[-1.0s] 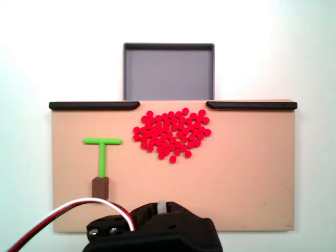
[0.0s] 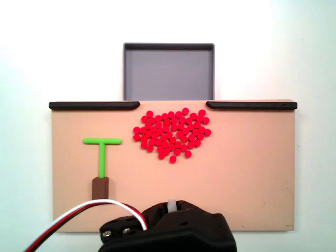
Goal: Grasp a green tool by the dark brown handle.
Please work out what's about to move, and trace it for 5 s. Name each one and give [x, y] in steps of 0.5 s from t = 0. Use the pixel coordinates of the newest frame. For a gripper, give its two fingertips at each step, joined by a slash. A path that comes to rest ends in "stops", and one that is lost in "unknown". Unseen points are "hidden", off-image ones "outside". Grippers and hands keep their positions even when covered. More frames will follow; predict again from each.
black robot gripper: [170, 202]/[174, 202] [152, 203]/[157, 203] [122, 203]/[126, 202] [106, 193]/[111, 193] [97, 194]/[102, 194] [95, 194]/[103, 195] [94, 194]/[108, 194] [94, 194]/[112, 194] [92, 193]/[113, 193] stops

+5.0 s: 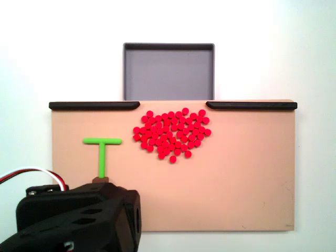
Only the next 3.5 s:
green T-shaped tool with brown handle: [102, 169] [102, 168] [102, 167] [98, 165] [113, 169] [136, 171] [155, 172] [174, 172]
black robot gripper: [89, 192]/[112, 193] [95, 191]/[114, 191] [96, 191]/[112, 190] [91, 190]/[109, 189] [105, 194]/[124, 192] [128, 197]/[148, 195] [147, 197]/[167, 196] [166, 198]/[186, 197]

